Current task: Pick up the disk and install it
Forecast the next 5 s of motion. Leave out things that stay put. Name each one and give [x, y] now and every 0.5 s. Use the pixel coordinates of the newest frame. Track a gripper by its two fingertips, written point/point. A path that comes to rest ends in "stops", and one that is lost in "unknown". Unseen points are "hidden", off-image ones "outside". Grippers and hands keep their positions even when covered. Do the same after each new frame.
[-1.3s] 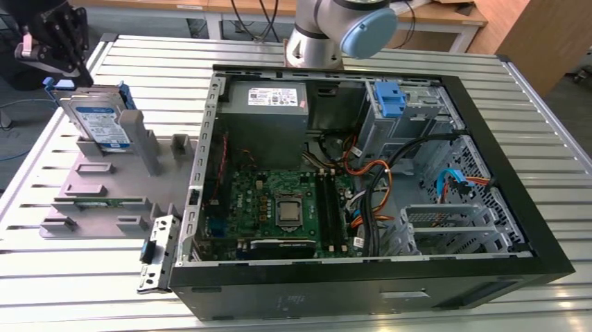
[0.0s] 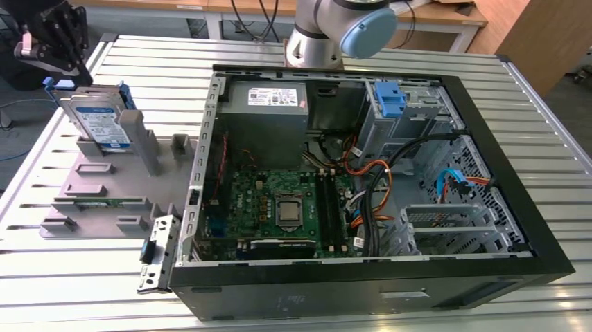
gripper: [85, 87]/[85, 88] [84, 87]/[84, 87] [84, 87]/[84, 87] [86, 85]/[83, 89] [88, 81]/[80, 92] [90, 77]/[77, 95] [90, 78]/[78, 96] [93, 82]/[81, 100] [95, 86]/[83, 104] [97, 89]/[85, 108] [99, 94]/[88, 112]

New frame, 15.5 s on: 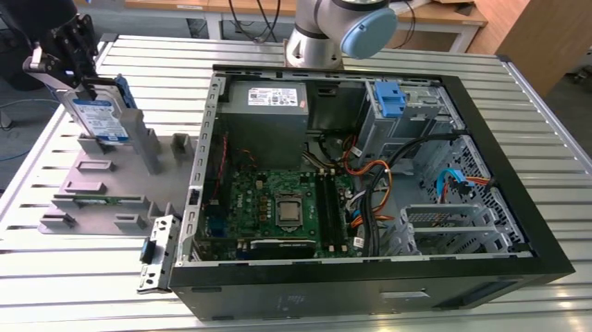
hard disk in blue caddy: [99, 109] [99, 109] [98, 108] [97, 106] [95, 103] [93, 99] [93, 97] [92, 97] [92, 97] [91, 95] [89, 90]
gripper: [95, 91]/[89, 102] [95, 91]/[89, 102] [95, 91]/[89, 102] [94, 88]/[87, 99] [91, 84]/[85, 95] [89, 80]/[82, 91] [88, 78]/[81, 89] [88, 78]/[81, 89] [88, 78]/[81, 88] [87, 76]/[80, 87] [84, 70]/[77, 81]

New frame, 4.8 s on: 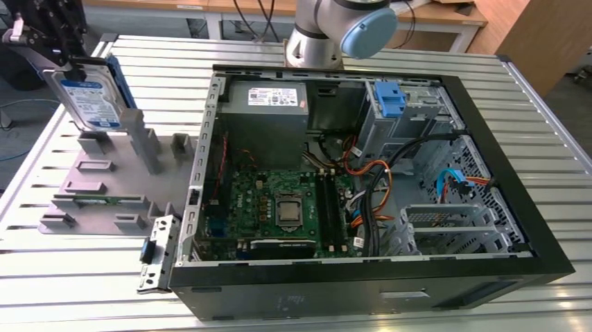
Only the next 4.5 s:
hard disk in blue caddy: [90, 92] [87, 88] [85, 82] [81, 75] [77, 67] [72, 57] [67, 47] [63, 39] [59, 32] [55, 24]
gripper: [85, 72]/[78, 83] [82, 67]/[74, 78] [78, 60]/[70, 71] [73, 51]/[65, 62] [68, 42]/[60, 53] [62, 32]/[53, 42] [55, 18]/[45, 29] [47, 5]/[37, 15] outside/[29, 2] outside

